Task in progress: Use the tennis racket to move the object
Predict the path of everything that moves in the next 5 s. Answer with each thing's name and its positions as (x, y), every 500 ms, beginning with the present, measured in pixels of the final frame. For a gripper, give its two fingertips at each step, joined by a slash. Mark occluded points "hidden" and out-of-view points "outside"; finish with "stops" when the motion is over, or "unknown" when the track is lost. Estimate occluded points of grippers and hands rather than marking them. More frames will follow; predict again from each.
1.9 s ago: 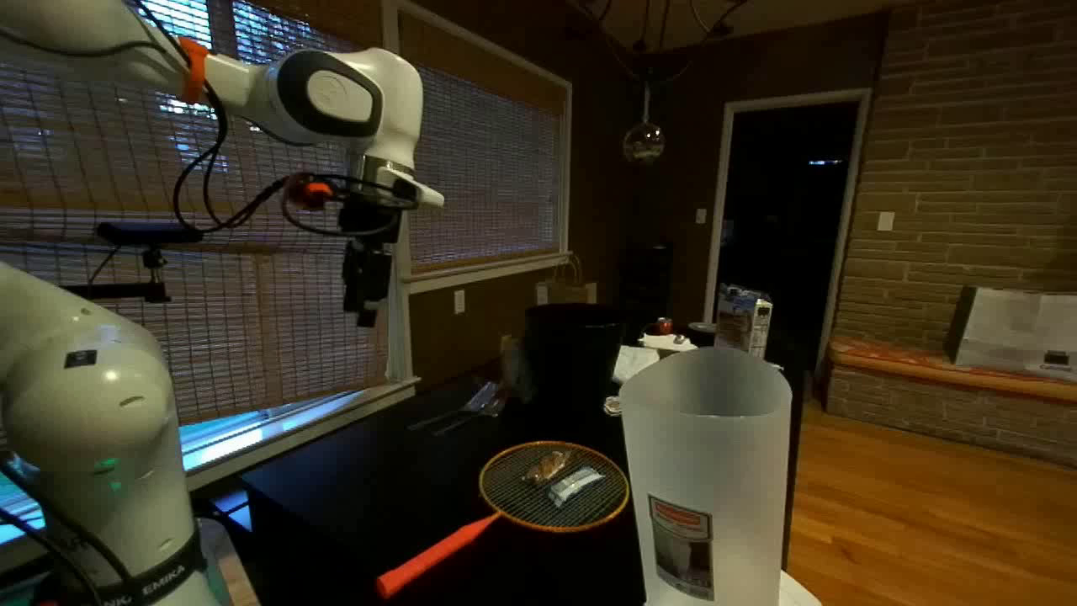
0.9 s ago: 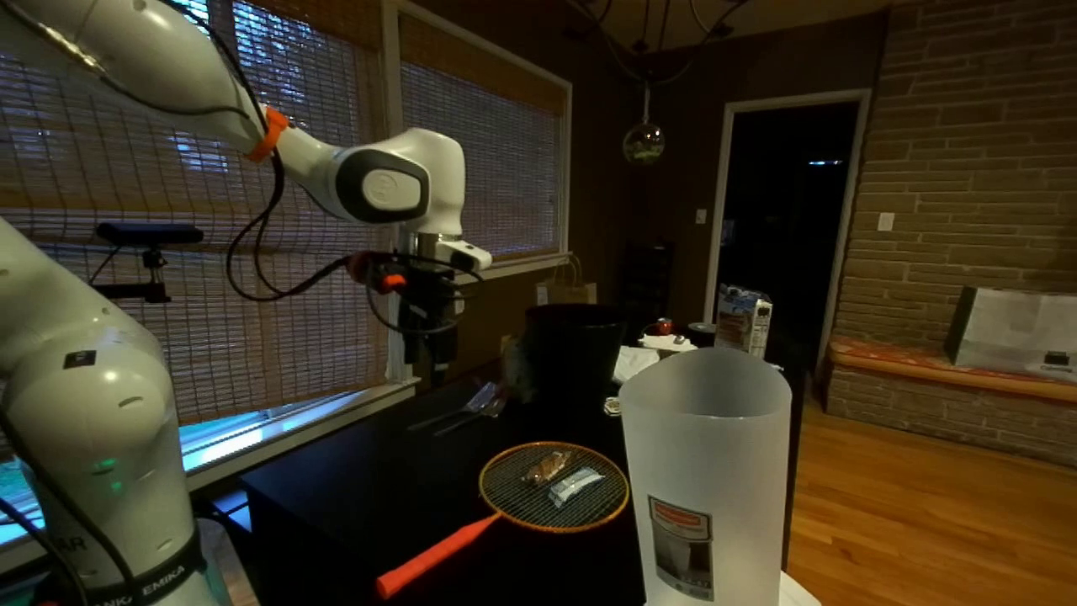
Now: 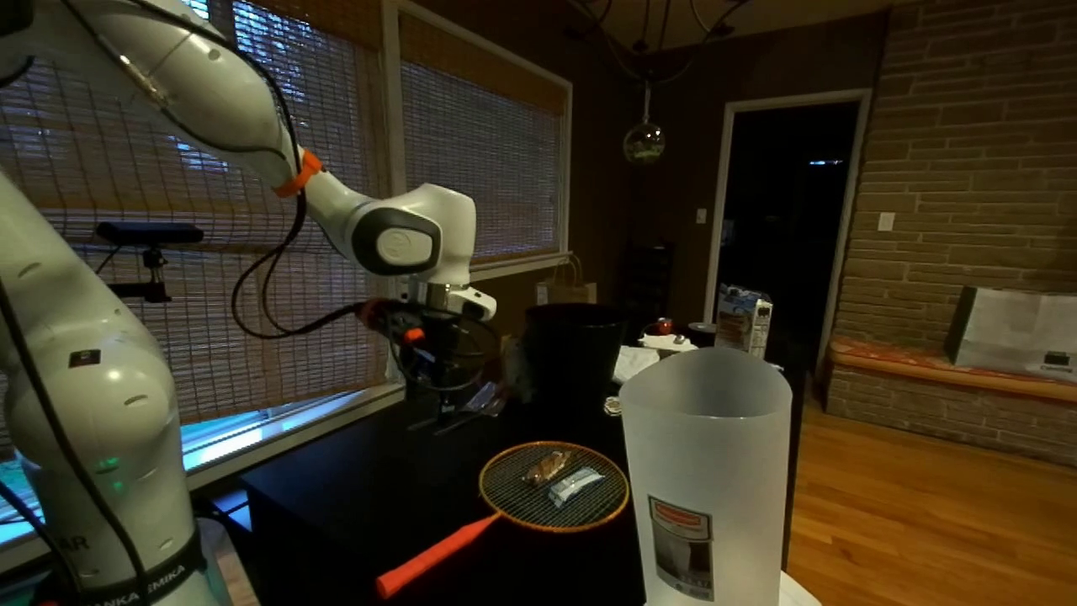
gripper: (444, 423)/(415, 401) (469, 465)/(431, 445) (481, 497)/(440, 478) (487, 521)/(448, 500) (493, 517)/(457, 494) (503, 519)/(466, 497) (503, 523)/(474, 507) (503, 520)/(483, 510) (504, 522)/(487, 512) (501, 522)/(495, 518) (500, 520)/(495, 517)

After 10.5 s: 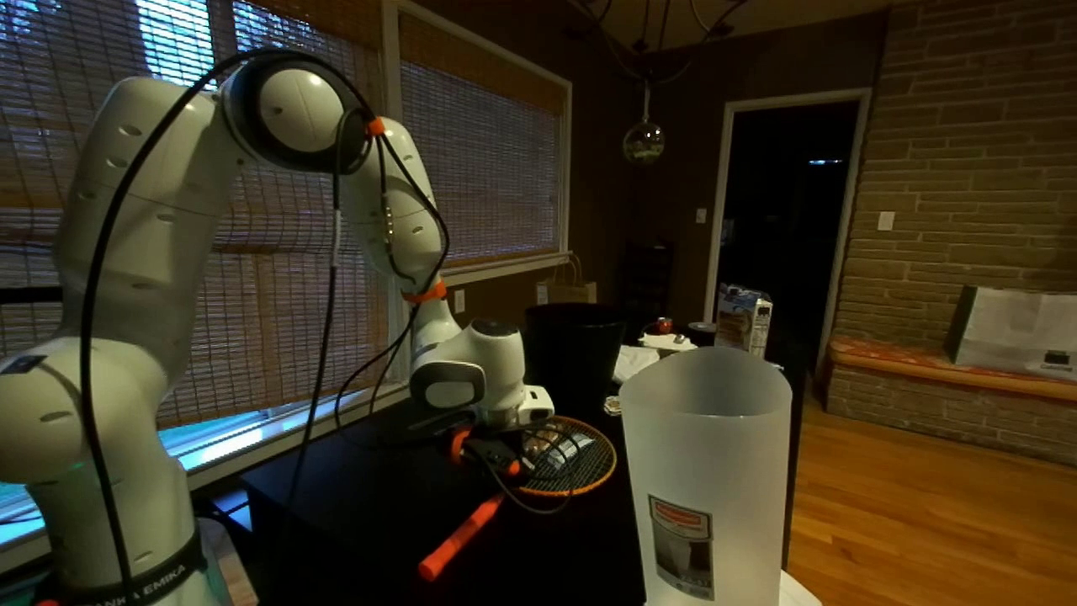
orange tennis racket: (528, 476) (534, 467) (536, 456) (539, 445) (539, 434) (540, 423) (540, 407) (540, 388) (544, 374) (548, 364) (550, 365)
white snack packet: (567, 449) (574, 439) (574, 428) (576, 419) (576, 410) (576, 402) (574, 386) (572, 367) (577, 351) (582, 341) (585, 344)
brown snack packet: (538, 439) (545, 429) (545, 420) (547, 410) (548, 401) (548, 392) (548, 377) (547, 360) (552, 345) (556, 335) (560, 337)
gripper: (510, 495)/(505, 493) (516, 486)/(511, 484) (518, 476)/(514, 474) (519, 465)/(514, 464) (522, 452)/(517, 451) (524, 441)/(519, 440) (523, 428)/(518, 426) (521, 406)/(516, 405) (528, 388)/(522, 387) (531, 377)/(526, 376) (532, 379)/(527, 378)

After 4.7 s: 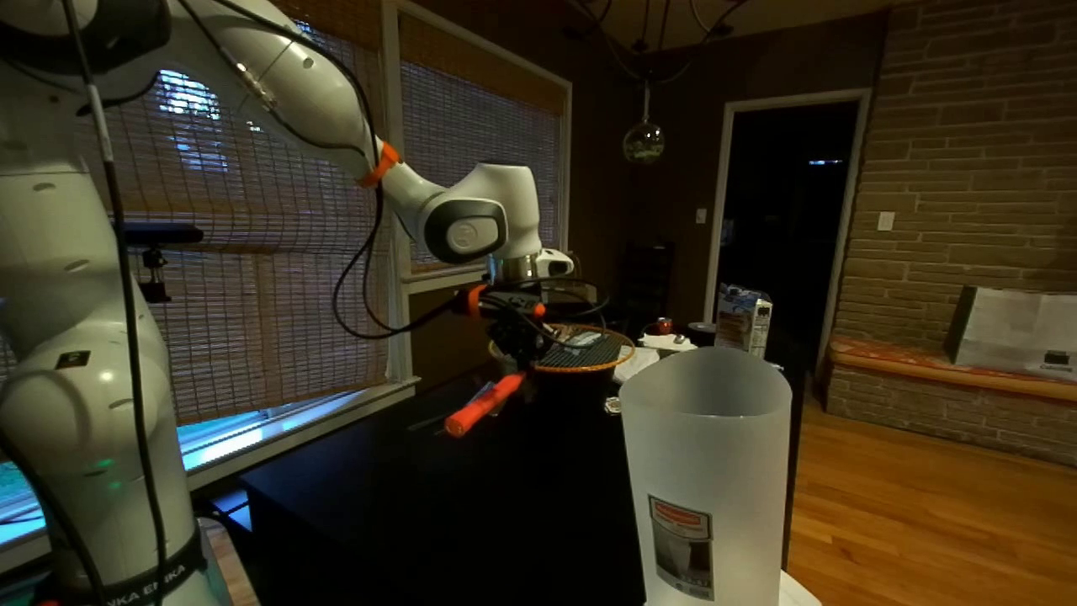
orange tennis racket: (549, 362) (551, 366) (557, 361) (561, 350) (560, 334) (563, 323) (565, 318) (566, 313) (567, 307) (578, 301) (592, 296)
white snack packet: (582, 340) (586, 346) (591, 339) (592, 329) (589, 317) (590, 308) (591, 303) (590, 299) (589, 295) (599, 290) (612, 286)
brown snack packet: (557, 333) (561, 339) (567, 333) (569, 323) (567, 312) (566, 303) (569, 299) (568, 296) (567, 295) (576, 292) (589, 290)
gripper: (532, 376)/(527, 375) (534, 381)/(529, 379) (538, 380)/(532, 379) (540, 365)/(535, 364) (539, 345)/(534, 344) (549, 340)/(544, 339) (549, 340)/(544, 340) (555, 326)/(550, 326) (559, 319)/(554, 319) (573, 312)/(569, 313) (588, 305)/(583, 305)

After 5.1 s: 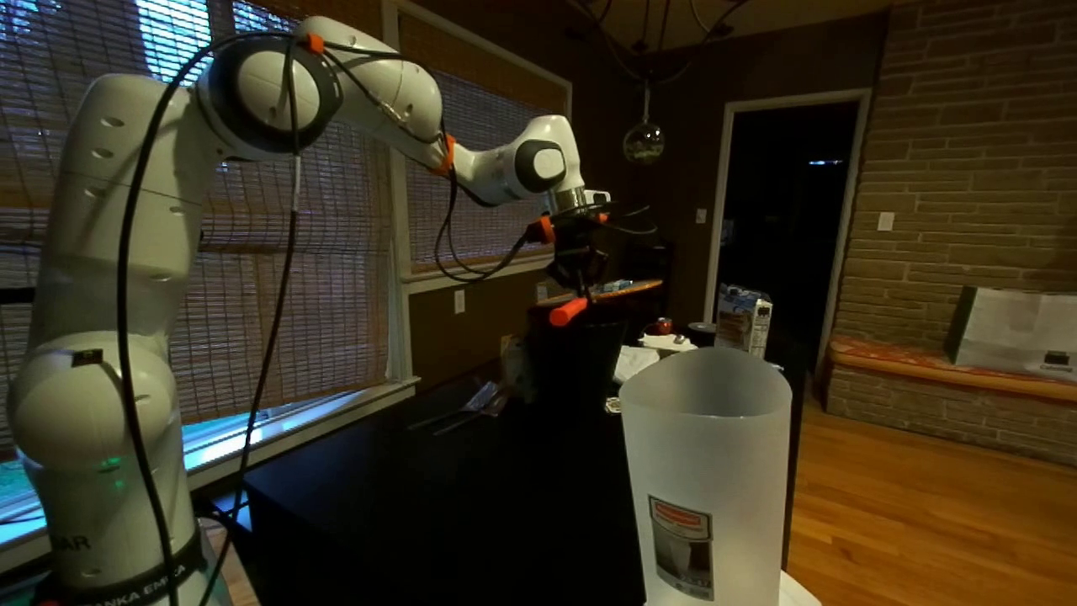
orange tennis racket: (596, 295) (603, 291) (610, 287) (617, 284) (622, 281) (616, 284) (589, 300) (560, 331) (537, 369) (521, 400) (514, 429)
gripper: (591, 303)/(586, 304) (601, 300)/(596, 301) (608, 295)/(603, 297) (610, 290)/(606, 291) (615, 288)/(610, 290) (609, 289)/(604, 290) (576, 305)/(571, 305) (544, 342)/(539, 341) (522, 386)/(517, 384) (511, 411)/(505, 409) (492, 452)/(487, 450)

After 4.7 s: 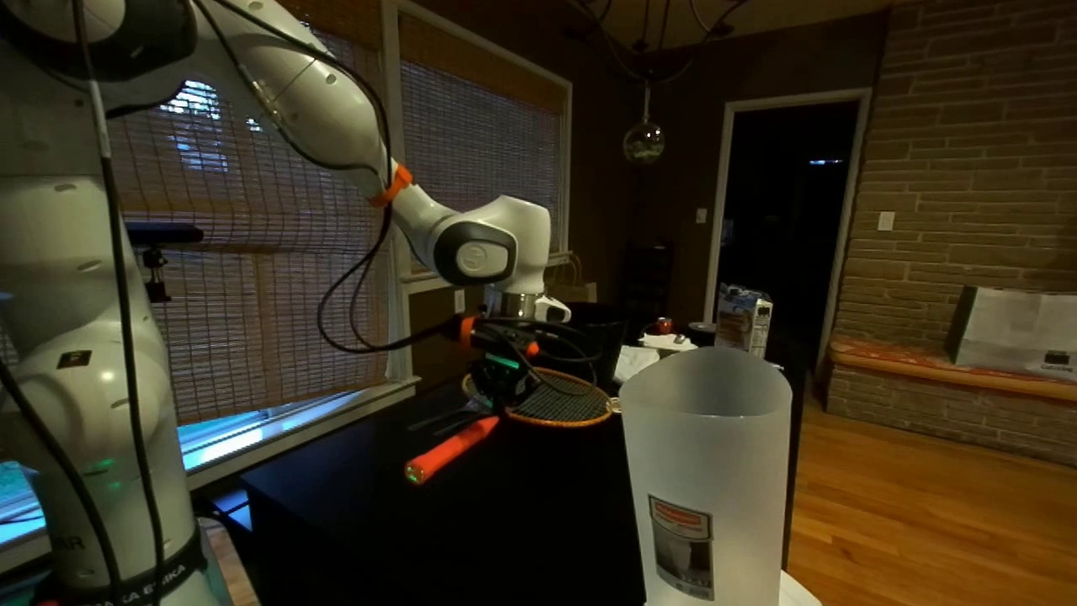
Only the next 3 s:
orange tennis racket: (517, 409) (513, 439) (510, 470) (507, 498) stops
gripper: (504, 424)/(499, 422) (491, 465)/(486, 463) (490, 503)/(485, 501) (490, 523)/(485, 520) (487, 532)/(481, 529) (498, 533)/(471, 520) (525, 465)/(482, 453)

